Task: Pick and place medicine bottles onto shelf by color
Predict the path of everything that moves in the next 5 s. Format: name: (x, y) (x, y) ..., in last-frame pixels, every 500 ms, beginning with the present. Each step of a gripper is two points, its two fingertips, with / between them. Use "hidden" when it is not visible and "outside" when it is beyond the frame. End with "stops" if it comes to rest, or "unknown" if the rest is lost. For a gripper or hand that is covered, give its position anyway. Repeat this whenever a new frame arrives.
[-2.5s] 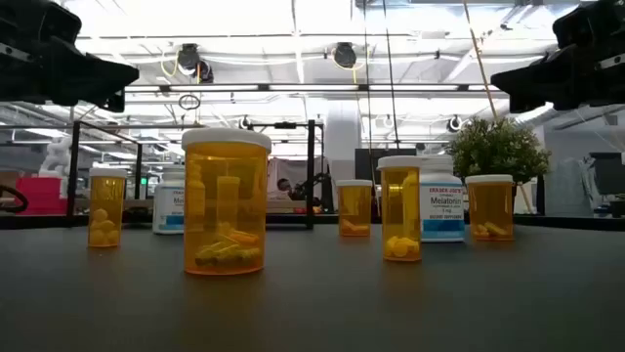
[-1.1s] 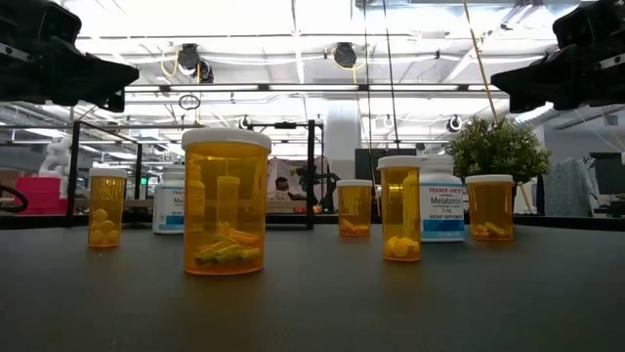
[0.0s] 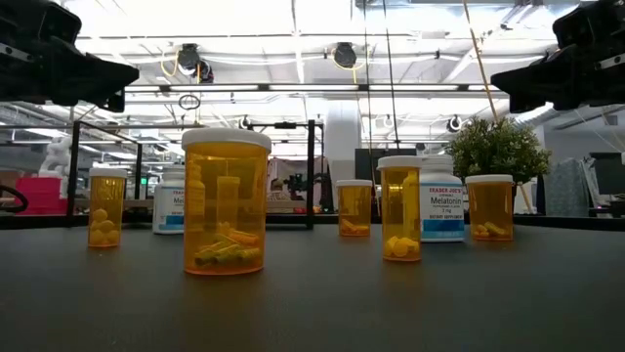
left gripper: (139, 72)/(123, 110) (139, 72)/(123, 110) (142, 73)/(123, 109) (142, 71)/(122, 111) (146, 61)/(112, 111) (183, 34)/(140, 61) (202, 19)/(159, 27) (204, 15)/(166, 13) (205, 26)/(179, 19) (187, 76)/(182, 68) (170, 137)/(178, 128)
right gripper: (490, 78)/(511, 112) (490, 78)/(511, 112) (490, 78)/(511, 112) (490, 78)/(511, 112) (489, 76)/(512, 113) (487, 81)/(514, 124) (480, 65)/(511, 105) (469, 32)/(502, 66) (453, 13)/(489, 39) (433, 33)/(473, 47) (422, 60)/(466, 68)

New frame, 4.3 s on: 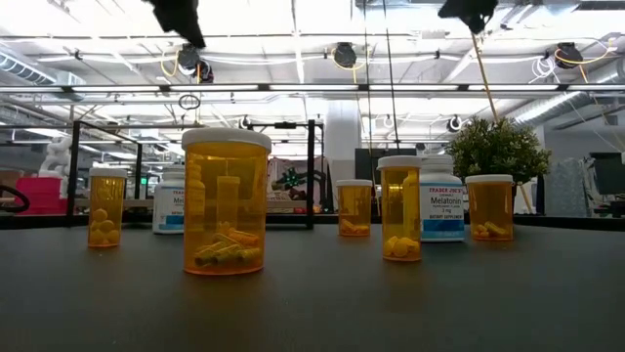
white melatonin bottle: (176, 199) (176, 199) (176, 199) (176, 199) (174, 197) (173, 180) (177, 115) (178, 98) (177, 104) (192, 111) hidden
left gripper: (203, 47)/(191, 41) (163, 119)/(169, 110) (180, 164)/(192, 156) (176, 173)/(189, 166) (178, 180)/(188, 172) (180, 170)/(187, 161) (177, 105)/(187, 99) (176, 90)/(185, 86) (174, 98)/(183, 93) (187, 107)/(196, 102) (195, 133)/(204, 129)
right gripper: (438, 15)/(477, 33) (424, 60)/(468, 68) (420, 61)/(464, 67) (415, 54)/(459, 63) (415, 54)/(459, 62) (414, 54)/(459, 62) (414, 54)/(459, 62) (413, 57)/(457, 64) (404, 65)/(447, 69) (396, 60)/(441, 66) (396, 63)/(441, 66)

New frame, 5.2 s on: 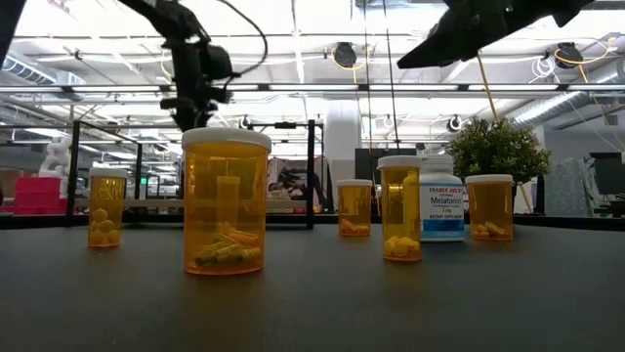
white melatonin bottle: hidden (185, 168) (177, 174) (163, 180) (164, 181) (165, 181) (166, 181) (168, 181) (169, 181) (175, 181) (180, 179)
left gripper: (193, 150)/(202, 146) (182, 162)/(192, 158) (175, 167)/(185, 164) (162, 173)/(173, 170) (163, 174)/(174, 171) (163, 174)/(174, 171) (164, 174)/(175, 171) (165, 174)/(176, 171) (167, 174)/(178, 171) (172, 174)/(183, 171) (178, 170)/(188, 167)

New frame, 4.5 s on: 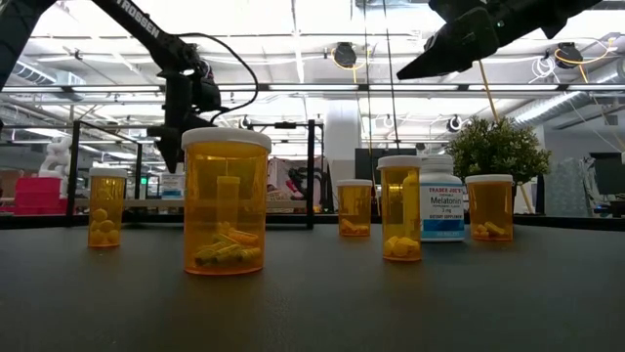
left gripper: (172, 174)/(183, 171) (178, 170)/(188, 167) (184, 167)/(194, 164) (180, 165)/(190, 162) (178, 171)/(187, 168) (175, 171)/(186, 168) (175, 171)/(186, 168) (184, 154)/(194, 150) (201, 145)/(208, 143) (196, 158)/(202, 154) (189, 166)/(186, 157)

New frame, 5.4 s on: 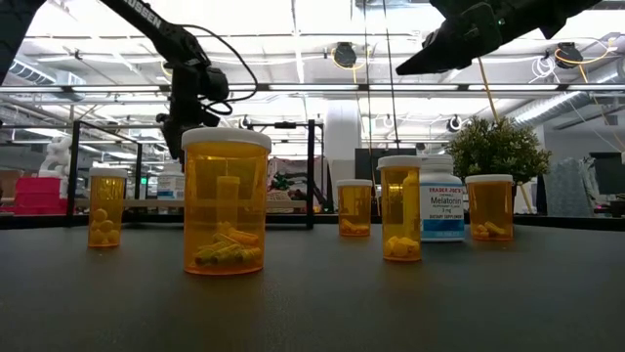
left gripper: (184, 173)/(174, 159) (179, 151)/(169, 143) (178, 136)/(170, 132) (168, 159)/(161, 153) (170, 171)/(162, 163) (172, 184)/(163, 172) (167, 182)/(160, 172) (165, 187)/(161, 174) (186, 162)/(181, 153) (210, 133)/(203, 127) (234, 104)/(226, 98)
right gripper: (395, 71)/(438, 71) (395, 72)/(438, 71) (396, 72)/(438, 72) (396, 73)/(438, 72) (396, 73)/(438, 72) (396, 72)/(438, 72) (396, 72)/(438, 72) (396, 72)/(438, 72) (397, 78)/(438, 81) (399, 92)/(440, 93) (405, 118)/(443, 117)

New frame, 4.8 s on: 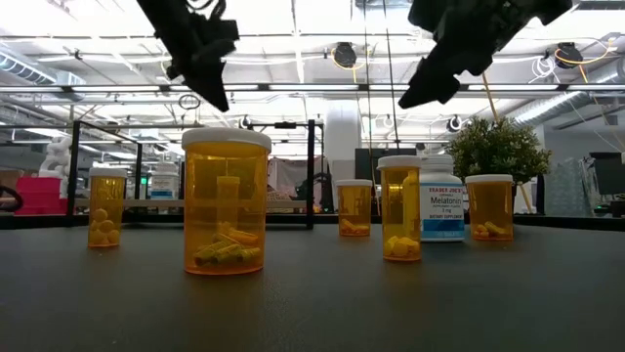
white melatonin bottle: (436, 198) (436, 198) (436, 198) (435, 193) (412, 200) (407, 220) (410, 223) (409, 223) (406, 187) (398, 129) (377, 40)
left gripper: (227, 111)/(219, 106) (246, 93)/(238, 87) (264, 74)/(257, 69) (279, 69)/(282, 63) (305, 69)/(312, 57) (311, 77)/(323, 60) (310, 78)/(321, 62) (309, 80)/(320, 63) (305, 71)/(313, 56) (302, 62)/(308, 49) outside
right gripper: (400, 107)/(442, 103) (412, 135)/(445, 139) (424, 163)/(447, 176) (423, 166)/(436, 178) (398, 119)/(400, 127) (402, 115)/(405, 121) (388, 135)/(434, 127) (371, 189)/(439, 189) (371, 182)/(439, 186) (372, 142)/(430, 142) (370, 66)/(392, 39)

